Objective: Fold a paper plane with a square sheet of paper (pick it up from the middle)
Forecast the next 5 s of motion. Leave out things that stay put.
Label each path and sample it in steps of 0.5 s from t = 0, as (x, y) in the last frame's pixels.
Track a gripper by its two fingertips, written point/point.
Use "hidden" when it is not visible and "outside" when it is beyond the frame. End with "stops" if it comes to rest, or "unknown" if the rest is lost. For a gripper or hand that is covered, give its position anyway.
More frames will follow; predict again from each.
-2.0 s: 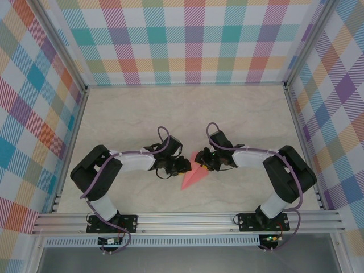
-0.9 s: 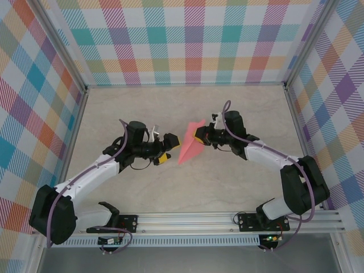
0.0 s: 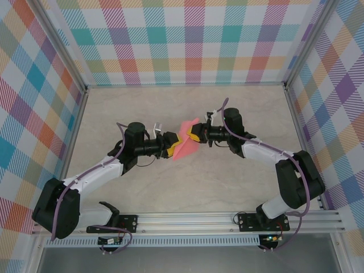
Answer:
pink folded paper: (187, 139) (174, 139) (167, 141) (168, 146) (170, 152) (170, 154) (173, 156) (179, 161) (181, 161) stops
robot's left gripper: (180, 147)/(183, 141) (179, 147)/(179, 147) (155, 147)/(155, 147) (161, 155)/(163, 156) (170, 152)/(185, 153) (136, 157)/(153, 148) (137, 161)/(152, 151) (145, 161)/(157, 152) (152, 168)/(162, 158) (163, 167)/(171, 159) (169, 171)/(175, 165)
robot's right gripper: (187, 132)/(187, 133) (187, 134)/(190, 140) (204, 140)/(218, 149) (213, 149)/(228, 158) (212, 156)/(225, 163) (166, 161)/(173, 162) (167, 164)/(172, 164) (182, 173)/(186, 171) (180, 168)/(186, 168) (183, 166)/(189, 167) (186, 164)/(189, 165)

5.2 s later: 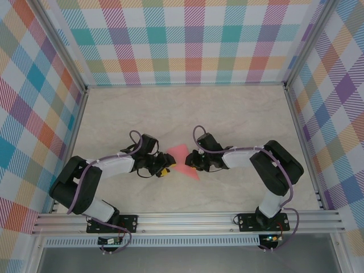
robot's left gripper: (170, 171)/(176, 165) (172, 171)/(176, 167) (173, 170)/(176, 167) (176, 166)/(178, 164) (179, 163)/(179, 163) (179, 161)/(179, 161) (180, 161)/(180, 161) (179, 161)/(180, 160) (165, 154)/(170, 148) (167, 164)/(171, 159) (170, 165)/(173, 161)
robot's right gripper: (186, 164)/(189, 165) (186, 163)/(189, 165) (186, 163)/(189, 165) (187, 163)/(189, 165) (184, 162)/(193, 164) (184, 171)/(193, 163) (182, 169)/(188, 162) (185, 164)/(186, 162) (186, 164)/(186, 164) (181, 165)/(181, 165) (179, 168)/(179, 168)

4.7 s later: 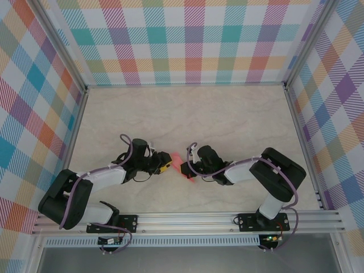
robot's left gripper: (169, 165)/(173, 161) (171, 165)/(174, 162) (172, 167)/(175, 164) (173, 166)/(176, 163) (174, 165)/(177, 163) (175, 165)/(177, 162) (175, 165)/(178, 162) (176, 163)/(179, 161) (179, 165)/(182, 163) stops
robot's right gripper: (180, 168)/(180, 168) (178, 168)/(178, 168) (178, 168)/(178, 168) (178, 170)/(178, 170) (178, 170)/(181, 170) (183, 173)/(187, 173) (185, 176)/(187, 176) (185, 176)/(186, 176) (186, 176)/(189, 175) (189, 178)/(190, 178) (186, 178)/(187, 178)

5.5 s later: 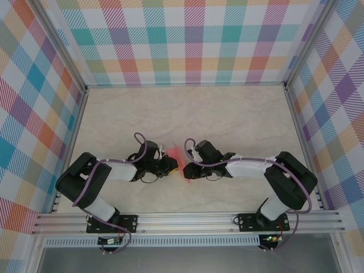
robot's left gripper: (178, 168)/(180, 167) (179, 169)/(181, 168) (180, 169)/(181, 168) (180, 169)/(181, 168) (180, 169)/(181, 168) (178, 164)/(180, 163) (178, 164)/(179, 163) (178, 165)/(178, 164) (173, 165)/(174, 165) stops
robot's right gripper: (184, 174)/(187, 174) (185, 173)/(188, 173) (184, 176)/(186, 176) (182, 169)/(187, 168) (183, 168)/(186, 167) (186, 168)/(186, 167) (187, 168)/(189, 166) (182, 166)/(183, 165) (180, 172)/(181, 171) (176, 169)/(178, 169) (176, 169)/(180, 166)

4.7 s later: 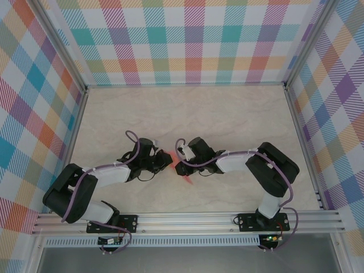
pink folded paper: (176, 164) (176, 164) (175, 163) (173, 165) (171, 166) (170, 167) stops
robot's left gripper: (172, 161)/(173, 160) (173, 163)/(173, 163) (173, 162)/(174, 162) (172, 161)/(172, 160) (169, 164)/(170, 163) (170, 166)/(170, 165) (169, 168)/(170, 167) stops
robot's right gripper: (176, 170)/(179, 169) (177, 170)/(183, 166) (178, 174)/(182, 171) (179, 174)/(179, 174) (175, 173)/(175, 173) (173, 174)/(173, 174) (173, 174)/(173, 174) (173, 174)/(173, 174) (173, 173)/(176, 173) (177, 176)/(177, 176) (177, 175)/(179, 174)

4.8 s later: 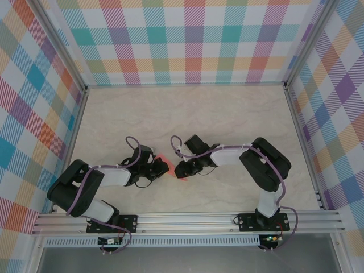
robot's right gripper: (176, 176)/(178, 175) (180, 177)/(181, 177) (181, 178)/(181, 178) (181, 177)/(182, 176) (182, 178)/(184, 178) (183, 179)/(185, 179) (182, 178)/(182, 177) (180, 178)/(180, 178) (181, 180)/(181, 180) (190, 185)/(190, 185) (177, 172)/(177, 172)

